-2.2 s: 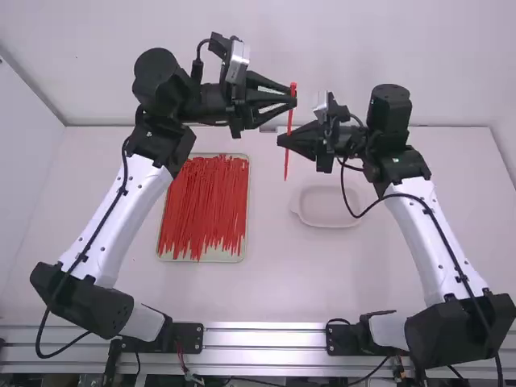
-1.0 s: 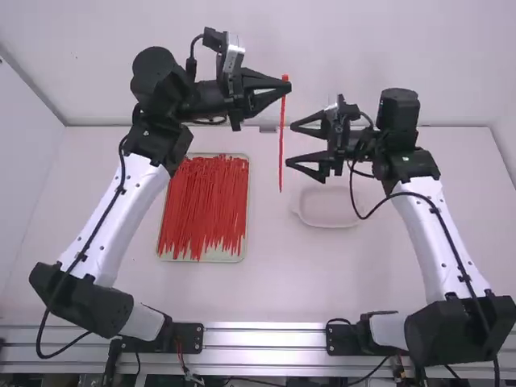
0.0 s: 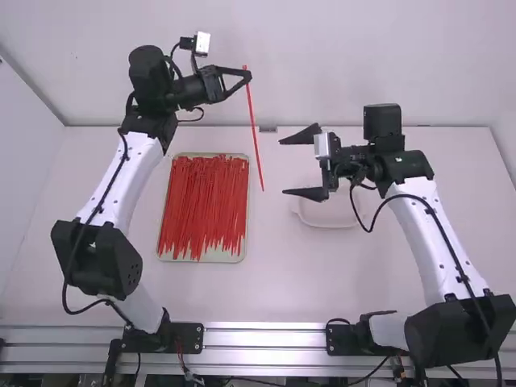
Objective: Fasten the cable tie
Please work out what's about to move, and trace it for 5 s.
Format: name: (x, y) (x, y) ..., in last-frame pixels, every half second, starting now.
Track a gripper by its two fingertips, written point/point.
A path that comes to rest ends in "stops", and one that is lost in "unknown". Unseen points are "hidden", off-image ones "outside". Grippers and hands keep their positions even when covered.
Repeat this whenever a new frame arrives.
red cable tie: (254, 129) (254, 141) (259, 148) (265, 148) (269, 148) (269, 148) (267, 147) (268, 144) (265, 134) (272, 131) (274, 134)
robot's left gripper: (251, 75)/(251, 75) (254, 83)/(254, 83) (260, 90)/(260, 90) (260, 93)/(260, 93) (265, 94)/(265, 94) (266, 94)/(266, 94) (267, 96)/(267, 96) (268, 100)/(268, 100) (269, 106)/(269, 106) (269, 102)/(269, 102) (269, 108)/(269, 108)
robot's right gripper: (283, 190)/(281, 144) (275, 194)/(269, 151) (273, 182)/(270, 152) (272, 179)/(271, 161) (270, 177)/(270, 168) (268, 177)/(268, 175) (265, 174)/(265, 174) (270, 160)/(270, 160) (267, 150)/(267, 150) (274, 138)/(274, 138) (272, 148)/(272, 148)

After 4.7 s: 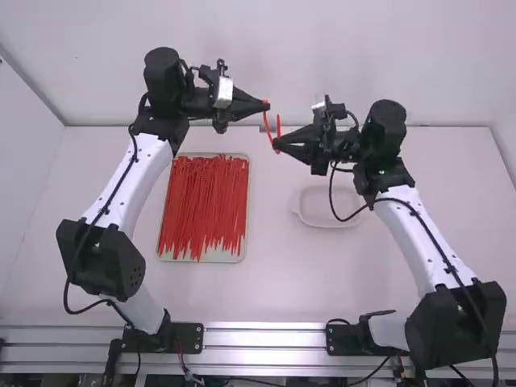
red cable tie: (273, 133) (274, 135) (274, 137) (274, 137) (274, 136) (275, 135) (279, 134) (282, 135) (281, 142) (284, 145) (288, 148)
robot's left gripper: (269, 106)/(269, 106) (274, 109)/(274, 109) (281, 117)/(281, 117) (280, 117)/(280, 117) (280, 118)/(280, 118) (281, 122)/(281, 122) (286, 125)/(286, 125) (288, 127)/(288, 127) (287, 133)/(287, 133) (296, 142)/(296, 142) (297, 143)/(297, 143)
robot's right gripper: (275, 142)/(275, 142) (268, 149)/(268, 149) (268, 146)/(268, 146) (268, 146)/(268, 146) (269, 142)/(269, 142) (272, 137)/(272, 137) (274, 134)/(274, 134) (279, 133)/(279, 133) (293, 141)/(294, 127) (296, 133)/(297, 121) (297, 128)/(297, 124)

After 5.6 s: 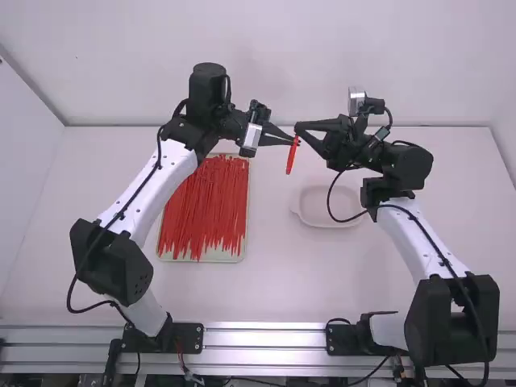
red cable tie: (293, 151) (293, 153) (293, 159) (292, 164) (294, 165) (296, 159) (295, 152) (294, 146) (291, 145) (289, 144) (293, 142)
robot's left gripper: (300, 144)/(300, 144) (300, 147)/(300, 147) (295, 171)/(295, 171) (288, 198)/(288, 198) (288, 200)/(288, 200) (290, 192)/(290, 192) (290, 182)/(290, 182) (290, 178)/(290, 178) (290, 180)/(290, 180) (290, 181)/(290, 181) (288, 177)/(288, 182)
robot's right gripper: (297, 125)/(297, 125) (296, 128)/(296, 128) (295, 132)/(295, 132) (297, 134)/(297, 134) (300, 133)/(300, 132) (323, 141)/(327, 121) (323, 163)/(327, 142) (291, 168)/(294, 144) (283, 160)/(285, 152) (281, 158)/(281, 158) (286, 156)/(286, 156)

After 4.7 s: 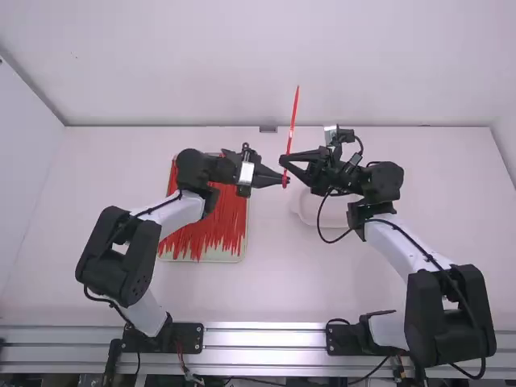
red cable tie: (289, 143) (296, 140) (324, 135) (347, 139) (342, 150) (333, 163) (331, 175) (333, 192) (338, 203) stops
robot's left gripper: (289, 180)/(289, 181) (289, 152)/(284, 194) (285, 129)/(282, 166) (265, 128)/(267, 156) (264, 152)/(267, 179) (264, 156)/(266, 184) (264, 157)/(266, 185) (264, 157)/(266, 185) (263, 157)/(266, 185) (263, 161)/(265, 188) (258, 168)/(260, 197)
robot's right gripper: (281, 157)/(281, 157) (287, 156)/(287, 156) (315, 149)/(315, 149) (341, 152)/(341, 152) (332, 162)/(332, 162) (325, 175)/(325, 175) (327, 185)/(327, 185) (331, 188)/(336, 188) (323, 186)/(339, 188) (320, 190)/(353, 193) (322, 199)/(356, 203)

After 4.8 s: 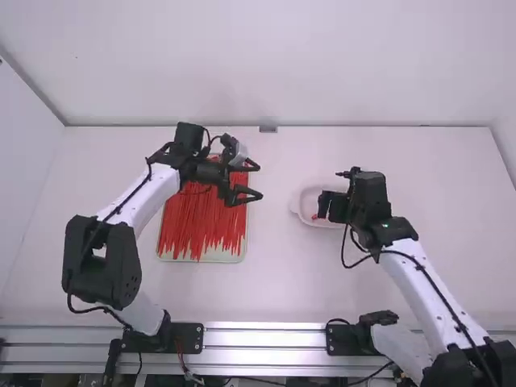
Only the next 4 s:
robot's left gripper: (260, 169)/(262, 196) (257, 168)/(260, 197) (236, 160)/(244, 185) (215, 164)/(227, 180) (198, 193)/(205, 197) (181, 222)/(181, 222) (175, 233)/(175, 233) (171, 225)/(171, 225) unknown
robot's right gripper: (321, 198)/(355, 201) (322, 200)/(356, 204) (340, 195)/(370, 198) (361, 205)/(381, 206) (361, 234)/(367, 234) (370, 224)/(370, 224) (373, 220)/(373, 220) (373, 220)/(373, 220) unknown

